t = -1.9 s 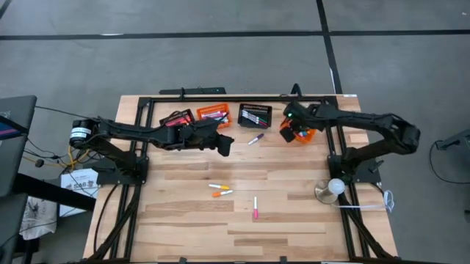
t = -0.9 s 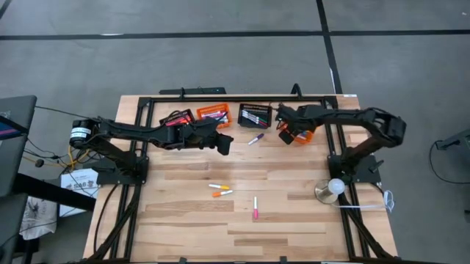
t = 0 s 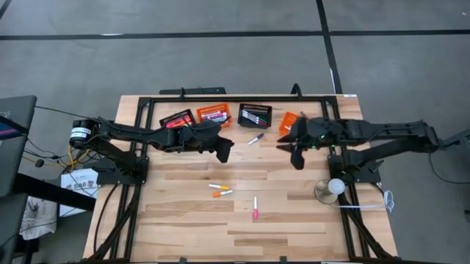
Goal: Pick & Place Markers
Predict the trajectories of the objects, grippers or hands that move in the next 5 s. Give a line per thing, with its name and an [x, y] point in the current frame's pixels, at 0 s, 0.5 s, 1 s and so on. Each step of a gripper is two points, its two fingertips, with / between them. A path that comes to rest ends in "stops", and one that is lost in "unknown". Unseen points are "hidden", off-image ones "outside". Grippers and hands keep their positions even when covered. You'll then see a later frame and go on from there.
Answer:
purple-capped marker: [256, 139] [256, 139] hidden hidden hidden hidden hidden hidden hidden hidden [292, 115]
robot's left gripper: [232, 142]/[234, 144] [229, 144]/[231, 146] [210, 136]/[212, 138] [202, 137]/[204, 139] stops
robot's right gripper: [277, 145]/[278, 141] [263, 149]/[264, 145] [254, 147]/[254, 139] [260, 146]/[258, 139] [256, 145]/[255, 138] [257, 143]/[256, 136] [257, 143]/[257, 142] [264, 154]/[264, 153] [273, 157]/[273, 156] [280, 144]/[280, 143] [293, 120]/[293, 119]

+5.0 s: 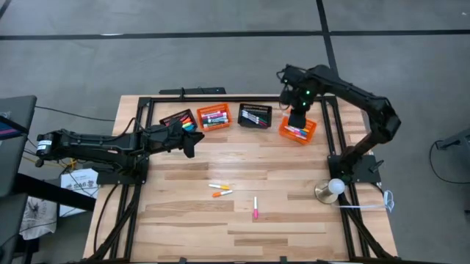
purple-capped marker: [292, 115] hidden hidden hidden hidden hidden hidden [292, 131] stops
robot's right gripper: [293, 120]/[293, 119] [298, 118]/[298, 117] [295, 129]/[296, 127] [295, 128]/[296, 127] [294, 129]/[296, 125] [288, 134]/[290, 130] [275, 163]/[275, 159] [262, 186]/[261, 181] [264, 200]/[264, 196] [253, 206]/[255, 203] [252, 201]/[256, 200]

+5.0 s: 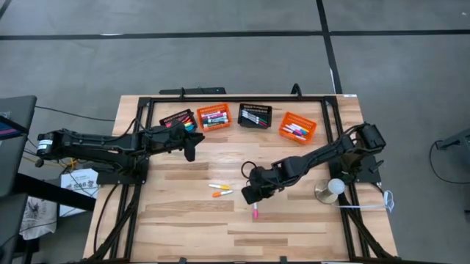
pink-capped marker: [256, 208] [256, 208] [256, 208] [260, 206] [266, 200] [268, 197] stops
robot's right gripper: [252, 201]/[256, 200] [255, 205]/[259, 204] [253, 205]/[257, 204] [260, 201]/[264, 199] [266, 190]/[270, 187] [265, 187]/[269, 184] [266, 188]/[270, 185] [264, 188]/[268, 185] [267, 196]/[271, 195] stops

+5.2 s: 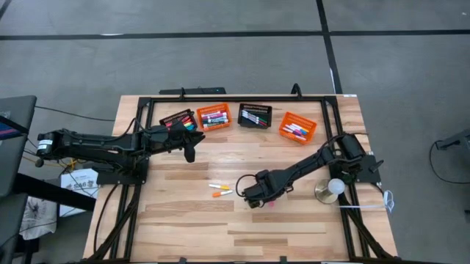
pink-capped marker: [269, 196] [273, 186] [288, 161] [292, 139] [297, 117] [295, 125] [296, 128] [296, 129] [297, 129] [297, 129] hidden
robot's right gripper: [268, 193]/[268, 193] [271, 186]/[272, 185] [289, 162]/[290, 161] [298, 124]/[299, 124] [307, 109]/[308, 108] [299, 123]/[300, 122] [296, 129]/[297, 128] [297, 129]/[298, 128] [295, 130]/[296, 129] [289, 130]/[294, 126] [275, 128]/[277, 124]

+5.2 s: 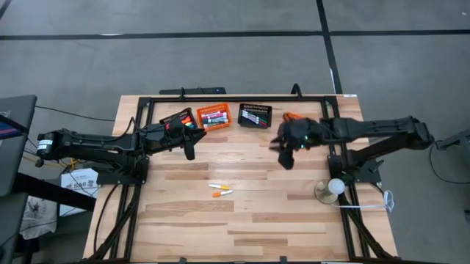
yellow-capped marker: [219, 186] [219, 186] [219, 186] [219, 186] [219, 186] [219, 186] [218, 185] [222, 178] [228, 158] [235, 134] [238, 123]
robot's left gripper: [205, 130]/[207, 133] [210, 156]/[210, 160] [220, 175]/[221, 183] [215, 184]/[214, 193] [219, 182]/[219, 192] [220, 180]/[219, 189] [222, 176]/[222, 182] [224, 177]/[225, 179] [230, 164]/[230, 166] [240, 134]/[241, 136] [240, 117]/[241, 120]
robot's right gripper: [270, 145]/[272, 141] [258, 167]/[258, 161] [265, 165]/[266, 159] [269, 165]/[269, 160] [268, 165]/[269, 160] [268, 165]/[269, 160] [268, 165]/[268, 160] [268, 164]/[268, 159] [275, 161]/[276, 156] [270, 157]/[272, 152] [253, 141]/[255, 137]

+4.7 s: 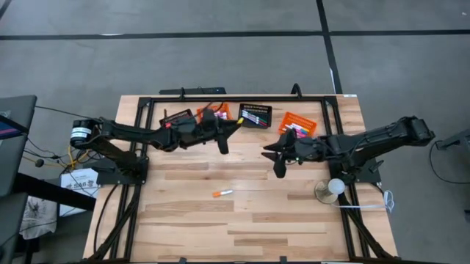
yellow-capped marker: [237, 125] [238, 122] [238, 121] [238, 121] [237, 121] [236, 122] [237, 121] [250, 108] [288, 111] [291, 123] hidden
robot's left gripper: [240, 123]/[241, 126] [240, 118]/[241, 121] [239, 118]/[240, 120] [239, 117]/[240, 120] [239, 117]/[240, 120] [239, 117]/[240, 120] [239, 117]/[240, 120] [237, 116]/[238, 126] [222, 120]/[224, 129] [222, 129]/[223, 136] [222, 131]/[223, 139]
robot's right gripper: [262, 153]/[264, 148] [251, 131]/[253, 126] [249, 131]/[252, 121] [237, 129]/[238, 119] [232, 127]/[233, 117] [230, 125]/[231, 120] [231, 123]/[231, 123] [241, 111]/[241, 111] [278, 112]/[278, 112] [296, 127]/[296, 127] [298, 132]/[300, 130]

